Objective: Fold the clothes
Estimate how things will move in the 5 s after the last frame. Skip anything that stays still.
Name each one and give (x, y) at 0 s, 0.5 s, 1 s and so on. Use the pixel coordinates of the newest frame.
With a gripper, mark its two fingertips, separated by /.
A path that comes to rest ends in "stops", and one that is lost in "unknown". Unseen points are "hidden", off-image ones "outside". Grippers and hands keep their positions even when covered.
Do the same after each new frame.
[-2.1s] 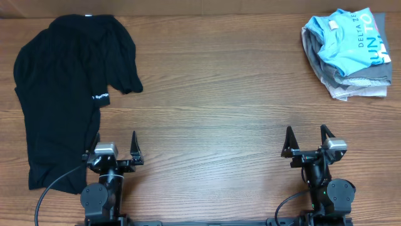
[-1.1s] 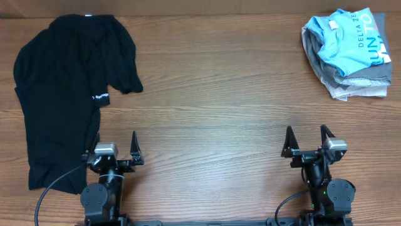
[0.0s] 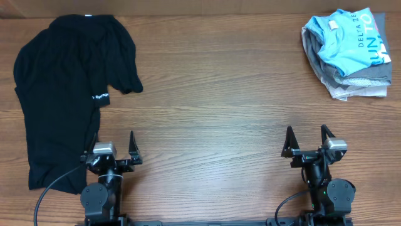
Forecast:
black T-shirt with white logo: (64, 97) (64, 97) (64, 97) (64, 97) (64, 97) (65, 95) (70, 88) (98, 77) (203, 54) (223, 52) (211, 53)
robot's left gripper: (98, 135)/(132, 132) (89, 130)/(125, 127) (90, 89)/(126, 86) (102, 76)/(132, 79) (100, 96)/(112, 95) (105, 97)/(105, 97) (99, 8)/(100, 8) outside outside outside outside
robot's right gripper: (290, 127)/(323, 127) (296, 120)/(331, 117) (291, 79)/(325, 77) (265, 59)/(287, 60) (265, 62)/(284, 63) (267, 62)/(282, 63) (267, 63)/(280, 63) (258, 67)/(270, 68) (272, 67)/(285, 69) (253, 80)/(269, 74) (235, 94)/(250, 87)

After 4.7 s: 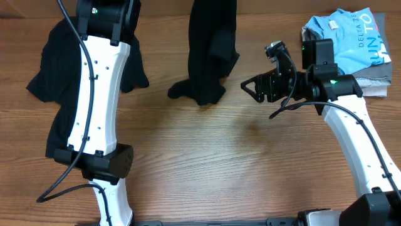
black T-shirt with white logo: (210, 53) (211, 53) (211, 53) (209, 52) (208, 51) (217, 53) (227, 55) (232, 67) (216, 113) (211, 117) (212, 98)
robot's left gripper: outside outside outside outside outside outside outside outside (34, 20)/(34, 20) (73, 24)/(73, 24) (125, 14)/(125, 14)
robot's right gripper: (243, 87)/(259, 80) (219, 96)/(234, 88) (212, 86)/(231, 82) (223, 83)/(233, 81) (227, 84)/(228, 83) (279, 51)/(279, 51) (316, 47)/(316, 47) (352, 39)/(352, 39) outside (346, 80)/(346, 80) (307, 50)/(307, 50)

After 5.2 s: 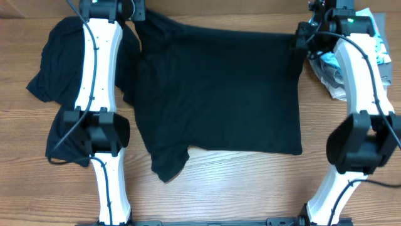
black T-shirt with white logo: (213, 93) (214, 96) (214, 88) (214, 79) (219, 87) (221, 92) stops
robot's left gripper: (133, 7)/(133, 7) (150, 19)/(150, 19) (150, 20)/(150, 20) outside outside (159, 41)/(159, 41) (148, 53)/(161, 54) (134, 60)/(163, 61) (144, 62)/(178, 61) (145, 114)/(176, 107) (170, 150)/(197, 150)
robot's right gripper: (299, 40)/(299, 40) (291, 49)/(291, 49) (298, 52)/(298, 52) (307, 31)/(307, 31) (320, 40)/(320, 40) (310, 68)/(311, 68) (304, 78)/(315, 81) (309, 71)/(323, 76) (318, 91)/(335, 100) (307, 115)/(329, 130) (302, 114)/(323, 129)

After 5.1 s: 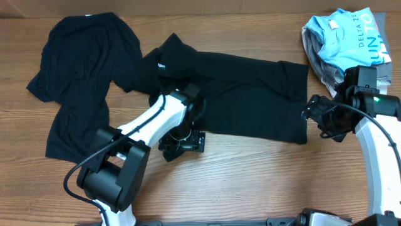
robot's left gripper: (171, 152)/(198, 152) (172, 151)/(176, 151) (176, 148)/(176, 148) (177, 146)/(177, 146) (168, 141)/(168, 141) (165, 142)/(165, 142) (155, 125)/(155, 125) (156, 110)/(156, 110) (167, 76)/(168, 76) (166, 66)/(177, 66) (150, 71)/(179, 72)
robot's right gripper: (302, 114)/(323, 129) (301, 113)/(319, 126) (296, 120)/(311, 130) (297, 134)/(309, 142) (299, 137)/(307, 144) (301, 146)/(302, 146) (312, 149)/(312, 149) (315, 143)/(315, 143) (310, 122)/(310, 122) (306, 112)/(308, 114) (296, 112)/(318, 125)

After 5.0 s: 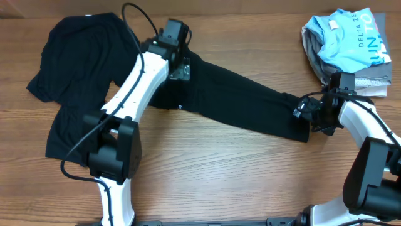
black T-shirt with white logo: (226, 97) (226, 97) (231, 98) (241, 100) (232, 97) stops
robot's left gripper: (149, 70)/(178, 72) (137, 62)/(168, 60) (124, 67)/(155, 63) (114, 70)/(145, 64) (114, 68)/(146, 62) (120, 65)/(150, 59) (137, 57)/(166, 56) (160, 75)/(182, 79) (164, 75)/(185, 81) (173, 75)/(193, 82) (192, 84)/(192, 84)
robot's right gripper: (296, 113)/(317, 125) (300, 119)/(310, 124) (319, 128)/(319, 129) (326, 118)/(327, 118) (280, 104)/(280, 104) (251, 92)/(268, 97) (251, 84)/(278, 91) (261, 90)/(290, 94) stops

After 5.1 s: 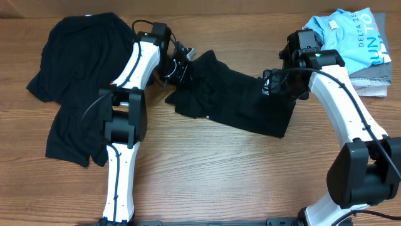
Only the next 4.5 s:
black T-shirt with white logo: (231, 95) (202, 91) (214, 93) (228, 97) (233, 97) stops
robot's left gripper: (190, 84)/(191, 84) (164, 77)/(165, 77) (176, 73)/(176, 73) (224, 78)/(225, 78) (232, 77)/(232, 78) (241, 73)/(266, 88) (213, 47)/(241, 55) (154, 30)/(184, 28) (154, 32)/(184, 31) (152, 33)/(182, 31)
robot's right gripper: (264, 90)/(288, 93) (261, 90)/(261, 90) (248, 107)/(248, 107) (247, 106)/(247, 106) (279, 65)/(279, 65) (311, 58)/(317, 65) (305, 62)/(315, 73) (251, 81)/(265, 85) (256, 87)/(261, 88) (249, 88)/(264, 91)

